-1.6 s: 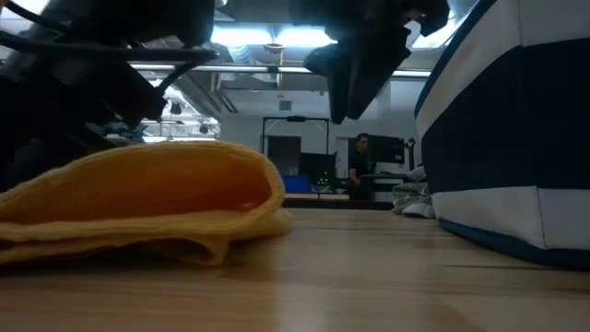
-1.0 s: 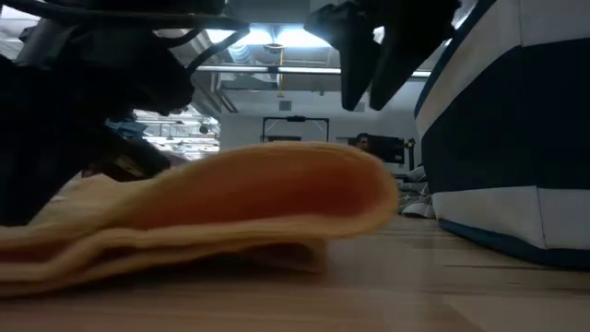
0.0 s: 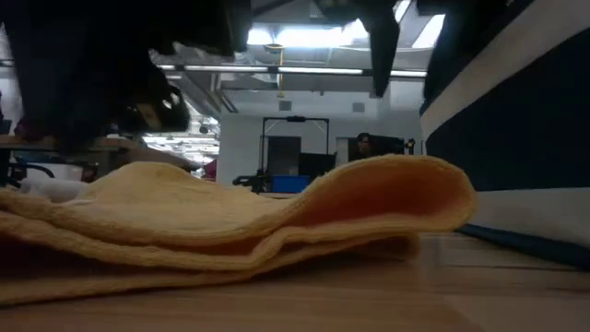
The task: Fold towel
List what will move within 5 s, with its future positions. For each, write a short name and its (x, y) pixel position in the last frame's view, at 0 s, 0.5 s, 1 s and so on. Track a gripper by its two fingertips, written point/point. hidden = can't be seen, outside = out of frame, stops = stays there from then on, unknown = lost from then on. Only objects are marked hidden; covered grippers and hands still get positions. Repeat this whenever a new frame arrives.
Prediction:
yellow towel: (226, 226) (226, 226) (226, 226) (226, 226) (226, 226) (226, 226) (226, 226) (226, 226) (208, 221) (190, 215) (176, 211)
robot's left gripper: (59, 150)/(35, 130) outside outside outside outside outside outside outside (93, 130)/(60, 127) outside outside
robot's right gripper: (411, 107)/(369, 105) (417, 115)/(373, 110) (414, 161)/(367, 152) (422, 170)/(372, 162) (410, 177)/(361, 168) (305, 101)/(269, 83) (223, 57)/(197, 39) (264, 183)/(238, 171) (345, 214)/(313, 208) (355, 215)/(322, 210) (335, 190)/(304, 185)

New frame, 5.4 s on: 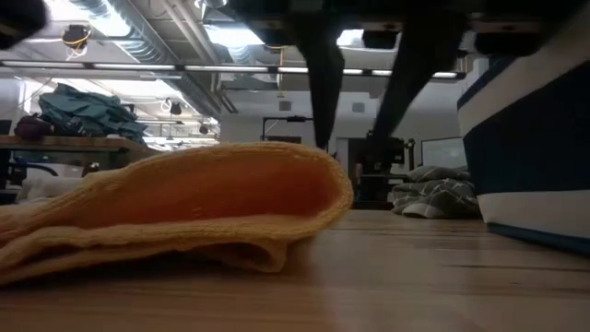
yellow towel: (178, 211) (178, 211) (178, 211) (178, 211) (183, 213) (188, 224) (176, 216) (173, 196) (191, 163) (208, 131) (195, 136)
robot's right gripper: (356, 164)/(311, 156) (298, 159)/(265, 148) (328, 147)/(279, 133) (338, 137)/(282, 119) (336, 210)/(285, 187) (326, 253)/(277, 228) (314, 270)/(266, 242) (289, 277)/(285, 274) (231, 87)/(226, 88) outside outside

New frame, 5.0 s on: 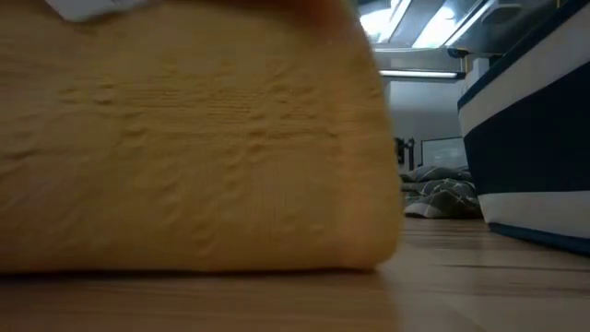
yellow towel: (195, 136) (187, 140) (192, 143) (197, 155) (202, 166) (204, 181) (204, 193) (203, 203) (205, 211) (214, 210) (230, 211)
robot's left gripper: outside outside (25, 31)/(25, 31) (37, 32)/(37, 32) (85, 95)/(85, 95) (99, 135)/(99, 136) (104, 144)/(103, 160) (102, 127)/(101, 139) (84, 152)/(79, 159) (79, 160)/(75, 166) (81, 160)/(75, 165)
robot's right gripper: outside (232, 28)/(232, 28) (248, 38)/(248, 38) (251, 47)/(251, 47) (264, 93)/(264, 92) (270, 140)/(271, 139) (271, 147)/(274, 141) (266, 145)/(270, 145) (263, 195)/(265, 190) (272, 205)/(277, 199) (297, 175)/(298, 167)

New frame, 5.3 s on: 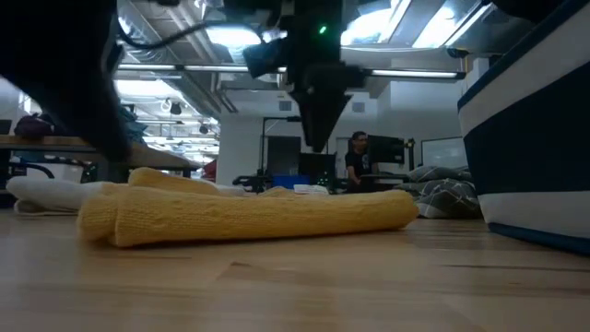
yellow towel: (242, 212) (242, 212) (217, 217) (221, 232) (223, 235) (223, 235) (223, 235) (212, 237) (228, 207) (266, 155) (249, 143)
robot's left gripper: (123, 153)/(120, 156) (210, 158)/(210, 162) (184, 223)/(182, 230) outside outside outside outside outside outside outside outside
robot's right gripper: (313, 154)/(308, 147) (365, 142)/(345, 135) (382, 137)/(357, 129) (392, 138)/(362, 135) (402, 102)/(348, 110) (399, 130)/(340, 132) (375, 177)/(325, 163) (382, 256)/(329, 222) (359, 274)/(331, 250) (461, 216)/(442, 213) outside

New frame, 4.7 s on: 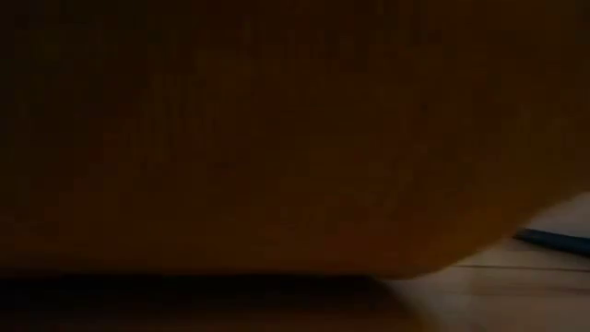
yellow towel: (281, 134) (227, 150) (179, 170) (171, 195) (166, 203) (164, 204) stops
robot's left gripper: outside outside outside outside (5, 129)/outside (11, 97)/(7, 106) outside (23, 112)/(7, 105) outside outside outside
robot's right gripper: outside outside (288, 126)/(287, 125) (276, 182)/(276, 181) (274, 191)/(278, 182) (277, 146)/(282, 141) (278, 80)/(279, 101) (351, 38)/(322, 73) (230, 49)/(233, 74) (251, 173)/(249, 166) (248, 188)/(246, 171)

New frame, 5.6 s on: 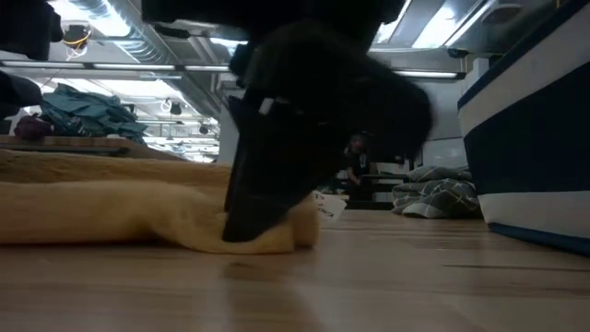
yellow towel: (159, 203) (151, 198) (136, 171) (132, 135) (150, 118) (162, 118) (148, 130) (123, 149) (116, 160) (118, 164) (124, 166)
robot's left gripper: outside outside outside (38, 82)/(38, 82) (103, 72)/(104, 73) (132, 79)/(133, 79) (108, 97)/(109, 98) (68, 129)/(68, 130) (59, 161)/(59, 162) (46, 175)/(44, 173) (67, 153)/(67, 144)
robot's right gripper: (231, 275)/(232, 241) (222, 252)/(222, 250) (213, 157)/(214, 156) (207, 104)/(208, 104) (218, 91)/(219, 91) (214, 86)/(215, 85) (202, 82)/(202, 81) (187, 130)/(187, 129) (198, 154)/(199, 154) (207, 167)/(208, 167) (208, 146)/(215, 149)

